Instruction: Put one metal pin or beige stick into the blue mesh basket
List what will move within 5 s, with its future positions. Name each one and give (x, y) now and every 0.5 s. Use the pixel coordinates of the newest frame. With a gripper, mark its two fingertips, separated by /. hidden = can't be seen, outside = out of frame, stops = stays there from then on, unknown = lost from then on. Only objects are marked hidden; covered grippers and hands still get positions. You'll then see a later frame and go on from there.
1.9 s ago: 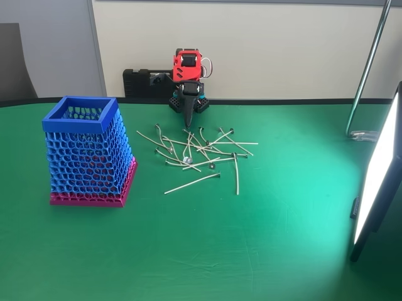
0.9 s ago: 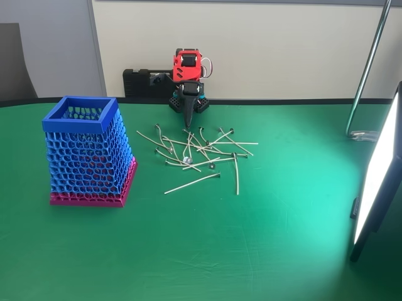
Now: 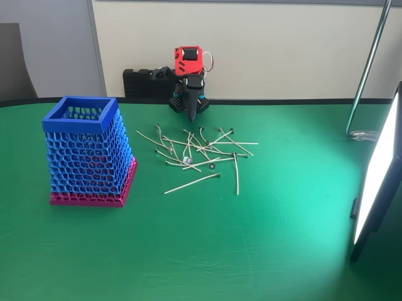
gripper: (192, 124)/(192, 123) (199, 110)/(199, 109) (198, 105)/(199, 105) (181, 107)/(181, 107) (159, 117)/(159, 117) (164, 130)/(164, 131) (155, 133)/(155, 133) (165, 144)/(165, 144) (165, 146)/(164, 146) (160, 154)/(159, 154) (164, 158)/(164, 159)

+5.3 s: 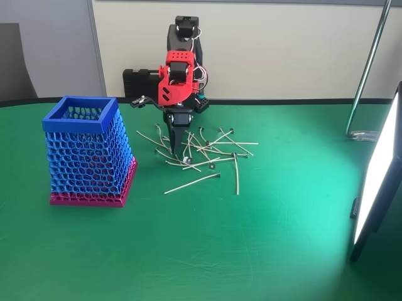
beige wick with metal tab: (192, 164) (192, 164) (192, 164) (192, 164) (192, 164) (192, 164) (192, 164) (191, 164) (191, 162) (190, 154) (188, 129)
beige wick with metal tab: (209, 162) (209, 162) (209, 162) (209, 162) (209, 162) (209, 162) (209, 162) (208, 162) (207, 162) (205, 155) (205, 145)
gripper: (174, 155)/(174, 156) (171, 151)/(172, 152) (161, 152)/(163, 153) (160, 155)/(168, 157) (163, 158)/(171, 160) (165, 160)/(173, 162) (165, 161)/(172, 163) (166, 161)/(167, 161) (166, 161)/(167, 161) (164, 152)/(165, 152) (163, 127)/(164, 127)

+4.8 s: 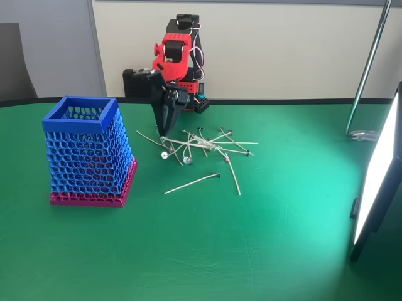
beige wick with metal tab: (190, 144) (186, 107) (175, 74) (162, 63) (154, 60) (165, 80) (131, 43) (119, 50) (103, 61) (94, 59) (87, 61)
beige wick with metal tab: (202, 146) (209, 143) (197, 111) (182, 96) (173, 93) (181, 113) (145, 77) (144, 79) (132, 89) (121, 90) (108, 96)
beige wick with metal tab: (180, 147) (183, 173) stops
beige wick with metal tab: (203, 142) (215, 166) (217, 182) stops
gripper: (163, 140)/(165, 140) (157, 106)/(158, 106) (145, 75)/(145, 74) (134, 69)/(134, 68) (128, 74)/(128, 73) (143, 89)/(144, 88) (112, 60)/(111, 57) (102, 70)/(102, 68) (91, 78)/(91, 77) (77, 76)/(76, 74) (74, 76)/(73, 74)

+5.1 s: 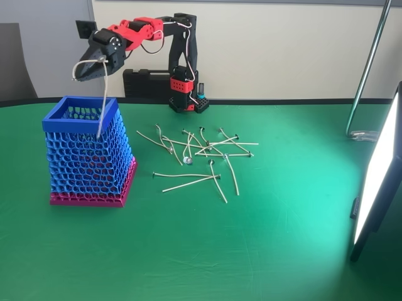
beige wick with metal tab: (105, 97) (123, 138) (142, 178) (153, 203) stops
gripper: (73, 78)/(72, 76) (71, 79)/(69, 73) (71, 78)/(61, 49) (73, 79)/(63, 51) (116, 88)/(115, 85) (165, 96)/(165, 94) (188, 107)/(188, 106) (189, 115)/(189, 114) (186, 125)/(186, 124) (185, 129)/(185, 128) (185, 129)/(185, 128)

